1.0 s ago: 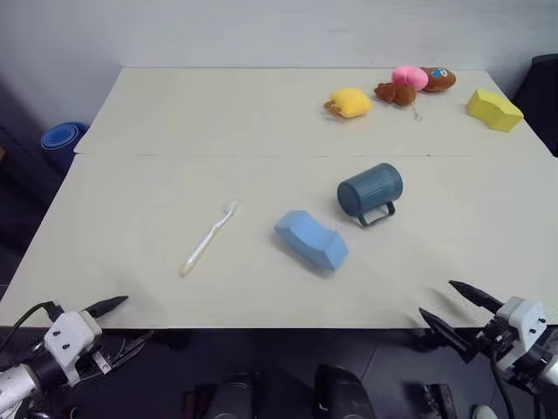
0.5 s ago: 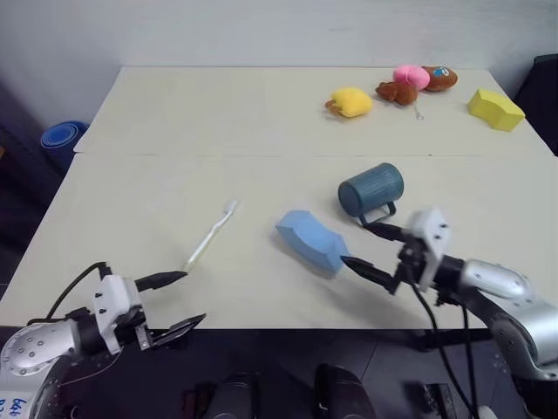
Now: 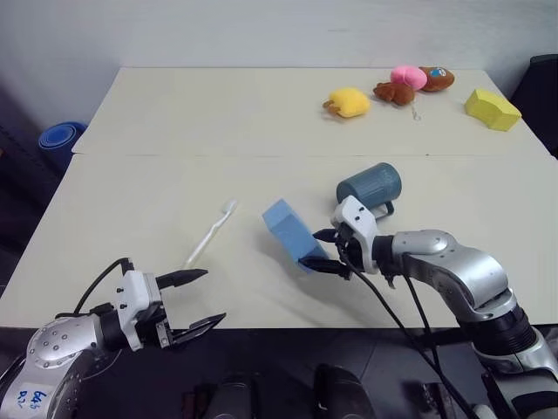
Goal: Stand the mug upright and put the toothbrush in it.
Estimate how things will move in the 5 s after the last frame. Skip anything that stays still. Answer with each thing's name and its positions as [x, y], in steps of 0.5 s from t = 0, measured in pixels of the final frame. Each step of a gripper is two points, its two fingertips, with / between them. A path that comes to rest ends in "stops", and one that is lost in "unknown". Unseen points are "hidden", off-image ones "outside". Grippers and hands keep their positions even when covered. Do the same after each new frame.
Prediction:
blue foam block: [295, 236] [411, 167] [499, 172] [504, 183] [510, 194] [508, 193] [503, 192] [502, 192] [502, 192] [505, 195] [508, 198]
dark teal mug: [371, 192] [374, 193] [369, 191] [363, 189] [365, 189] [361, 190] [349, 195] [330, 197] [303, 198] [313, 205] [319, 209]
white toothbrush: [209, 237] [211, 236] [208, 238] [203, 238] [203, 237] [202, 238] [199, 238] [198, 239] [196, 240] [200, 238] [204, 237]
left gripper: [208, 271]/[227, 313] [214, 255]/[234, 295] [220, 245]/[240, 283] [220, 243]/[239, 281] [218, 244]/[237, 281] [215, 244]/[236, 280] [213, 241]/[235, 277] [210, 236]/[233, 272] [207, 229]/[230, 265] [137, 252]/[169, 278] [51, 283]/[92, 297]
right gripper: [312, 235]/[297, 260] [417, 177]/[406, 190] [484, 182]/[478, 186] [445, 185]/[441, 188] [389, 208]/[386, 210] [367, 208]/[365, 211] [364, 196]/[363, 200] [349, 185]/[347, 189] [326, 172]/[323, 176] [364, 197]/[355, 220] [403, 222]/[386, 267]

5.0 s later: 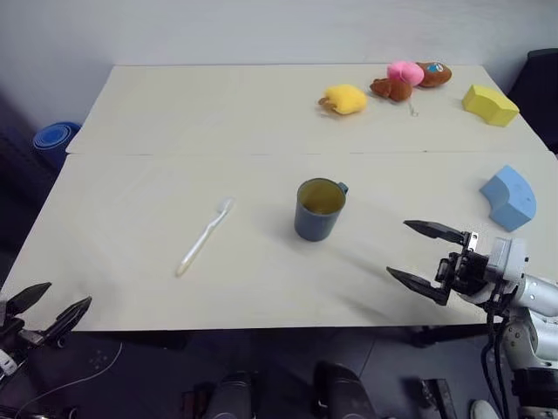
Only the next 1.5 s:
blue foam block: [508, 198] [508, 198] [521, 205] [521, 205]
white toothbrush: [204, 237] [204, 237] [211, 232] [328, 103]
left gripper: [51, 283]/[92, 297] [193, 232]/[221, 250] [214, 230]/[216, 235] [323, 118]/[327, 123]
right gripper: [403, 222]/[386, 267] [392, 235]/[378, 282] [392, 235]/[374, 282] [424, 240]/[397, 283]

